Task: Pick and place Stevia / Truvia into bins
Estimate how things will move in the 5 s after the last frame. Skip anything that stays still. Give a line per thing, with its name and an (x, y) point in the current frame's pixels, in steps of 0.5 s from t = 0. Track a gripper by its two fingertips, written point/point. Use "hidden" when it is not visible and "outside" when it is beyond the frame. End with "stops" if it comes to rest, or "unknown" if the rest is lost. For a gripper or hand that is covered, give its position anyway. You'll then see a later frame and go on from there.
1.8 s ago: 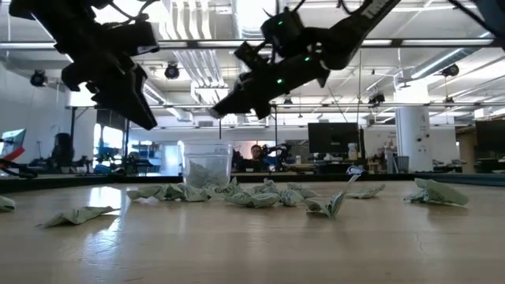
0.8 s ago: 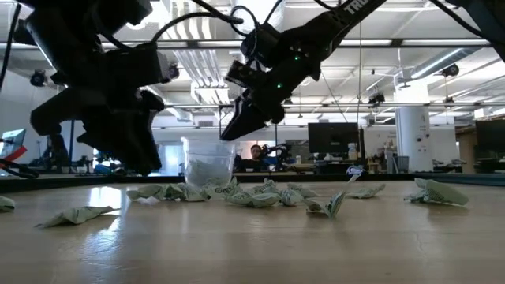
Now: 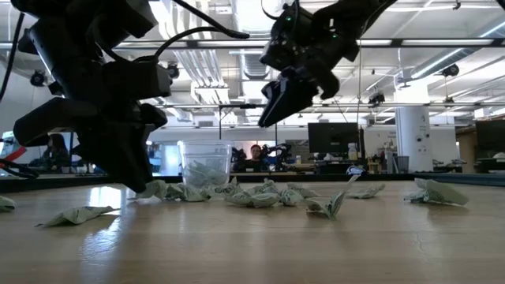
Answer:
crumpled green sweetener packet: (150, 190) (155, 166) (187, 110) (198, 131) (200, 165) stops
crumpled green sweetener packet: (302, 191) (302, 191) (302, 191) (302, 191) (302, 191) (302, 191) (302, 191) (302, 191) (302, 190) (294, 188) (264, 145)
robot's left gripper: (149, 186)/(144, 188) (154, 162)/(154, 162) (181, 108)/(181, 108) (195, 123)/(195, 123) (196, 119)/(197, 126) (196, 118)/(197, 125) (192, 116)/(192, 123) (184, 109)/(185, 115) (183, 101)/(183, 107) stops
robot's right gripper: (267, 123)/(262, 124) (307, 118)/(301, 119) (318, 104)/(312, 106) (318, 105)/(313, 107) (336, 117)/(329, 120) (314, 139)/(307, 141) (303, 179)/(297, 181) (305, 183)/(299, 185) (303, 192)/(298, 193) (295, 188)/(295, 188) (276, 143)/(276, 143)

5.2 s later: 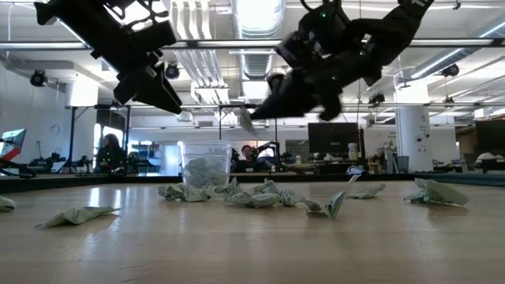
crumpled green sweetener packet: (246, 121) (219, 110) (208, 140) (210, 163) stops
crumpled green sweetener packet: (4, 204) (4, 204) (4, 204) (4, 204) (4, 204) (4, 204) (4, 205) (3, 206) (49, 174) (138, 132) (197, 118)
robot's left gripper: (179, 103)/(179, 109) (177, 102)/(177, 107) (171, 104)/(171, 109) (171, 107)/(171, 112) (111, 138)/(105, 136) (49, 151)/(35, 144) (12, 197)/outside (2, 206)/outside (32, 191)/(30, 191) (191, 94)/(191, 95) (209, 117)/(209, 118)
robot's right gripper: (250, 117)/(250, 117) (226, 107)/(226, 107) (215, 134)/(215, 134) (227, 132)/(227, 129) (280, 120)/(274, 122) (331, 126)/(326, 128) (334, 106)/(329, 108) (333, 107)/(328, 109) (331, 106)/(326, 108) stops

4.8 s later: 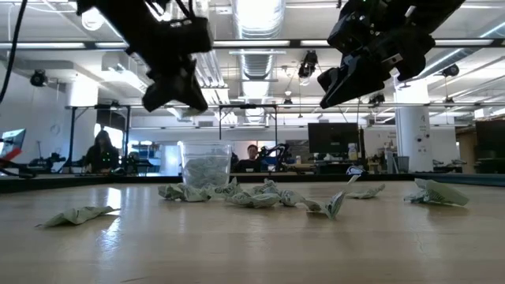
crumpled green sweetener packet: (195, 112) (200, 127) (202, 155) (202, 161) stops
crumpled green sweetener packet: (365, 192) (365, 192) (365, 192) (365, 192) (365, 192) (365, 192) (365, 192) (330, 164) (256, 122) (213, 126) (200, 142)
robot's left gripper: (204, 106)/(204, 106) (209, 125)/(209, 125) (210, 126)/(210, 128) (204, 124)/(203, 129) (197, 106)/(195, 109) (178, 104)/(174, 106) (174, 89)/(170, 90) (173, 89)/(168, 90) (167, 95)/(163, 97) (165, 98)/(161, 100) (163, 100)/(159, 102)
robot's right gripper: (328, 104)/(323, 106) (328, 105)/(323, 106) (328, 104)/(323, 106) (353, 131)/(347, 133) (372, 152)/(365, 155) (373, 183)/(361, 186) (374, 195)/(366, 196) (344, 170)/(344, 170) (257, 108)/(257, 108) (217, 137)/(217, 137) (210, 139)/(210, 139)

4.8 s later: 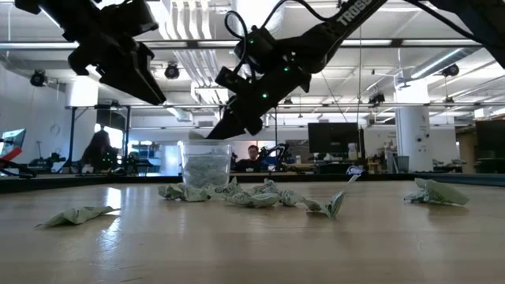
crumpled green sweetener packet: (200, 138) (200, 147) (201, 156) stops
crumpled green sweetener packet: (172, 192) (172, 192) (172, 192) (172, 192) (172, 192) (174, 182) (179, 156) (184, 131) (195, 124) (208, 122) (213, 137)
crumpled green sweetener packet: (193, 193) (193, 193) (193, 193) (193, 193) (193, 193) (196, 193) (204, 193) (212, 193) stops
robot's left gripper: (163, 100)/(159, 102) (164, 99)/(160, 102) (162, 110)/(157, 112) (165, 148)/(157, 150) (171, 177)/(161, 180) (171, 194)/(162, 198) (165, 191)/(164, 191) (173, 144)/(173, 144) (191, 103)/(191, 103) (201, 124)/(201, 124) (206, 137)/(206, 138)
robot's right gripper: (208, 140)/(208, 140) (211, 140)/(211, 139) (236, 116)/(234, 116) (309, 115)/(302, 117) (345, 105)/(338, 108) (349, 96)/(342, 99) (348, 101)/(343, 103) (346, 99)/(342, 101) stops

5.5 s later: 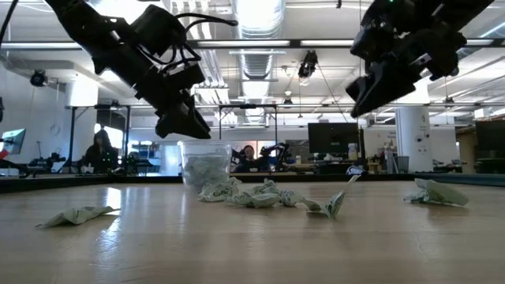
crumpled green sweetener packet: (428, 187) (428, 187) (433, 188) (437, 188) (440, 189) (440, 189) (439, 189) (432, 189) (422, 189) (412, 189) (404, 188)
robot's left gripper: (207, 130)/(207, 136) (202, 115)/(202, 120) (202, 105)/(201, 109) stops
robot's right gripper: (359, 114)/(354, 116) (418, 148)/(413, 152) (422, 161)/(414, 165) (423, 166)/(411, 172) (424, 190)/(414, 195) (443, 167)/(427, 175) (449, 185)/(431, 187) (435, 186)/(424, 187) (408, 184)/(404, 182) (414, 176)/(405, 176) (413, 185)/(402, 182)

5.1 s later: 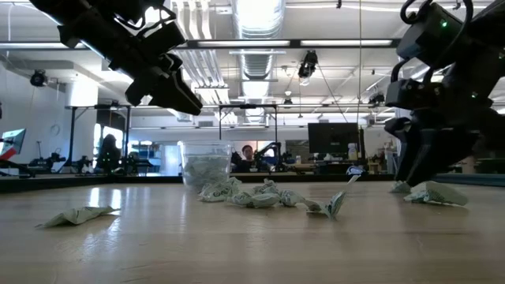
crumpled green sweetener packet: (402, 188) (400, 188) (394, 187) (383, 176) (319, 83) (276, 69) (236, 108) (215, 141) (211, 154) stops
robot's left gripper: (199, 106)/(198, 111) (200, 106)/(198, 111) (199, 106)/(198, 111) (199, 106)/(198, 111) (199, 105)/(198, 110) (177, 102)/(177, 108) (158, 112)/(158, 117) (157, 113)/(157, 118) (157, 116)/(156, 121) (107, 142)/(103, 140) (29, 152)/(22, 146)
robot's right gripper: (409, 184)/(399, 181) (404, 184)/(397, 181) (396, 195)/(392, 192) (383, 176)/(383, 176) (314, 80)/(314, 80) (271, 64)/(271, 64) (223, 108)/(223, 108) (211, 128)/(211, 128) (215, 123)/(216, 122) (283, 103)/(275, 105) (330, 78)/(323, 82)

